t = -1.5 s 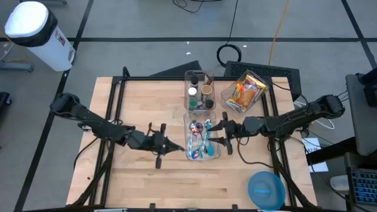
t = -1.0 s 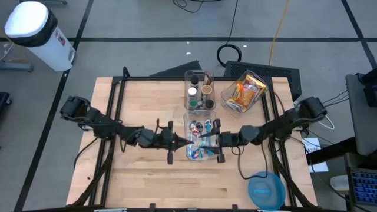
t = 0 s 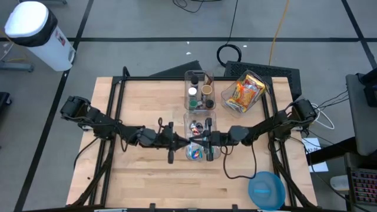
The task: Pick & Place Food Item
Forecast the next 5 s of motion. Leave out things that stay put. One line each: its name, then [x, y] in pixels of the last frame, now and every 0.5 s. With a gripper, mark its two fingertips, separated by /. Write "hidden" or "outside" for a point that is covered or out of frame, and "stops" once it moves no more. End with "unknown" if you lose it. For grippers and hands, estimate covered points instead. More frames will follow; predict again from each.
small shiny wrapped candy: [191, 141] [196, 140] [201, 138] [203, 138] [201, 138] [200, 139] [200, 140] [204, 138] stops
robot's left gripper: [191, 141]/[191, 142] [185, 141]/[185, 153] [185, 140]/[184, 154] [184, 140]/[184, 154] [184, 141]/[184, 154] [184, 141]/[184, 154] [183, 140]/[182, 154] [154, 132]/[153, 144] [146, 121]/[146, 133] [144, 119]/[144, 130] [144, 119]/[144, 130]
robot's right gripper: [189, 141]/[189, 140] [198, 138]/[198, 138] [203, 137]/[203, 137] [203, 138]/[203, 138] [201, 138]/[201, 138] [201, 140]/[202, 134] [207, 137]/[207, 129] [221, 134]/[220, 126] [227, 132]/[226, 124] [233, 128]/[233, 119] [241, 126]/[240, 117]

